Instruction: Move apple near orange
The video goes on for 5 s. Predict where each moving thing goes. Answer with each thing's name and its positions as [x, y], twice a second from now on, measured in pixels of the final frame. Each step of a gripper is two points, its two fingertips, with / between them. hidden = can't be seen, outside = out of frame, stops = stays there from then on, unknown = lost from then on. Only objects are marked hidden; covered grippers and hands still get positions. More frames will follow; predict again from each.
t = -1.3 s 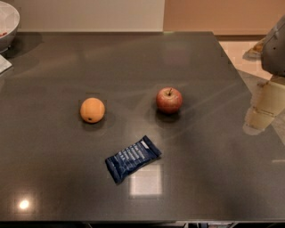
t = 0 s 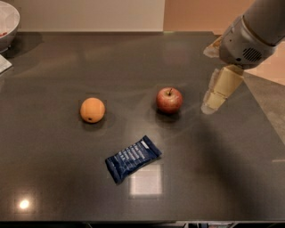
red apple: [169, 101] [169, 101] [169, 101] [169, 101] [169, 101] [169, 101] [166, 97] [158, 91] [143, 88] [131, 89] [124, 96]
robot gripper: [207, 111]/[205, 53] [190, 113]/[188, 59] [179, 116]/[177, 66] [172, 120]/[170, 73] [170, 122]/[168, 78] [168, 117]/[166, 88] [165, 111]/[163, 87] [157, 104]/[155, 80] [142, 102]/[139, 76] [131, 104]/[127, 78] [125, 111]/[121, 84]

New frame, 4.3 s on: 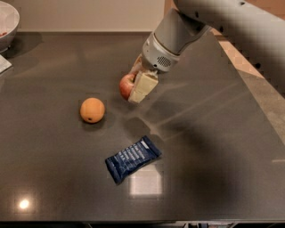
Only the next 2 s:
red apple: [133, 87] [126, 94] [120, 101] [116, 106] [115, 109]
robot gripper: [133, 102]/[129, 76] [127, 108]/[123, 82] [121, 115]/[117, 89] [117, 120]/[113, 94] [116, 123]/[112, 97]

